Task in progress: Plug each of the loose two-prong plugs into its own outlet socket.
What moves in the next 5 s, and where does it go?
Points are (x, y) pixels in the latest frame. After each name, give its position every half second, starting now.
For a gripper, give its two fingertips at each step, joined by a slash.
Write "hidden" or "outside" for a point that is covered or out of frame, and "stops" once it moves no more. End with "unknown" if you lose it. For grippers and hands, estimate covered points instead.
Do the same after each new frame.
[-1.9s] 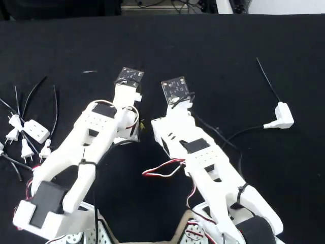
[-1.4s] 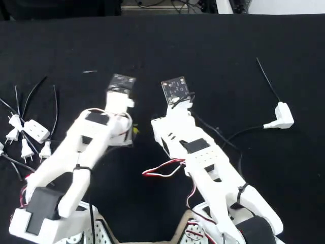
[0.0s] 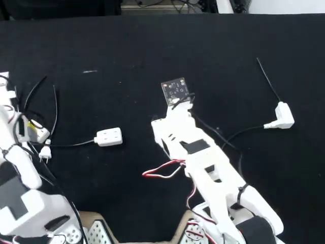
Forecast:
white two-prong plug: hidden hidden hidden hidden hidden (117, 123) (153, 140) (166, 147) stops
left gripper: (13, 127)/(32, 126) (12, 126)/(27, 123) (10, 124)/(22, 120) (13, 117)/(22, 111) (23, 101)/(31, 95) (107, 107)/(117, 107) (149, 126)/(160, 128) (108, 123)/(127, 120) (86, 125)/(106, 123) (69, 126)/(89, 120) (64, 129)/(84, 120)
right gripper: (155, 117)/(170, 111) (153, 117)/(168, 111) (151, 118)/(167, 111) (152, 116)/(168, 110) (157, 112)/(174, 107) (179, 102)/(198, 100) (190, 98)/(209, 99) (188, 98)/(207, 98) (170, 105)/(188, 103) (161, 115)/(178, 110) (159, 138)/(176, 130)

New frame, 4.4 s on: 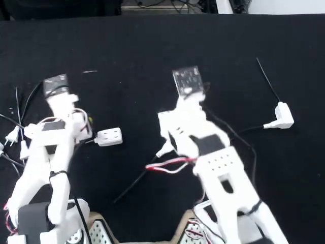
white two-prong plug: (167, 148) (167, 148) hidden hidden hidden hidden hidden (154, 141) hidden hidden hidden
left gripper: (71, 126)/(91, 120) (64, 129)/(84, 120) (64, 129)/(84, 120) (64, 129)/(84, 120) (66, 128)/(86, 120) stops
right gripper: (161, 110)/(179, 105) (159, 136)/(175, 128) (161, 145)/(178, 139) (163, 148)/(176, 143) (162, 149)/(173, 145) (159, 149)/(169, 145) (153, 144)/(162, 138) (152, 146)/(159, 138) (154, 158)/(159, 148) (152, 164)/(156, 154) (147, 165)/(152, 155)

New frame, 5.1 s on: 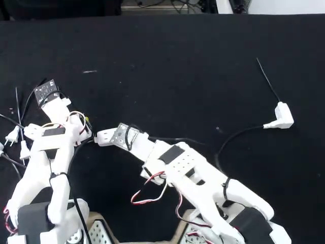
white two-prong plug: hidden hidden hidden (127, 171) hidden hidden hidden (127, 172) hidden (122, 177) hidden
left gripper: (68, 128)/(88, 119) (56, 132)/(73, 122) (46, 135)/(62, 125) stops
right gripper: (146, 165)/(151, 155) (137, 171)/(141, 161) (129, 176)/(132, 166) (127, 176)/(131, 167) (129, 179)/(133, 170) (131, 182)/(134, 171) (129, 179)/(132, 170) (126, 177)/(130, 168) (125, 185)/(127, 175) (122, 182)/(125, 172) (131, 173)/(135, 163)

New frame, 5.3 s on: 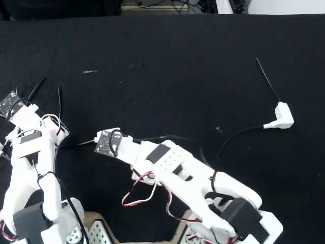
left gripper: (46, 135)/(62, 125) (46, 135)/(62, 125) (46, 135)/(62, 125) (51, 125)/(69, 117) (72, 120)/(90, 116) (91, 121)/(108, 120) (99, 123)/(114, 124) (100, 123)/(116, 125) (101, 125)/(116, 127) stops
right gripper: (137, 168)/(141, 158) (132, 159)/(137, 149) (127, 150)/(132, 141) (126, 139)/(133, 131) (126, 142)/(132, 133) (122, 146)/(129, 137) (120, 146)/(127, 137) (122, 147)/(128, 138) (124, 150)/(131, 141) stops

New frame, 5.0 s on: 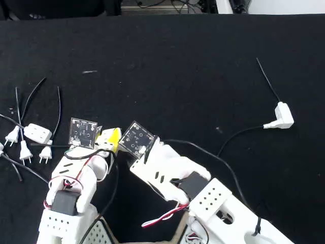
left gripper: (102, 126)/(117, 128) (102, 126)/(117, 128) (102, 126)/(117, 128) (102, 126)/(117, 128) (87, 126)/(102, 125) (67, 125)/(82, 120) (49, 127)/(62, 118) (50, 127)/(63, 118) (61, 125)/(75, 118) (93, 122)/(108, 123) (95, 124)/(111, 125)
right gripper: (126, 151)/(133, 142) (127, 153)/(134, 144) (133, 155)/(139, 145) (132, 154)/(139, 145) (135, 155)/(140, 145) (137, 156)/(141, 147) (136, 163)/(140, 153) (135, 161)/(139, 151) (129, 155)/(134, 146) (121, 154)/(127, 145) (122, 155)/(128, 146)

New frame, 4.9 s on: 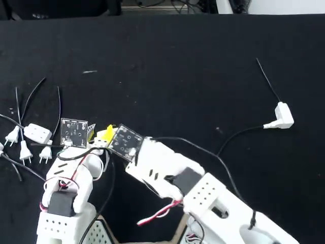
white two-prong plug: hidden hidden (122, 147) (122, 148) (123, 149) (123, 150) (124, 149) (125, 147) (127, 139) (134, 128) (141, 128)
right gripper: (122, 156)/(127, 146) (122, 154)/(128, 145) (123, 154)/(129, 145) (124, 155)/(130, 146) (125, 156)/(131, 147) (125, 156)/(131, 147) (126, 155)/(132, 146) (126, 154)/(133, 145) (128, 146)/(134, 137) (133, 135)/(141, 127) (139, 135)/(147, 127)

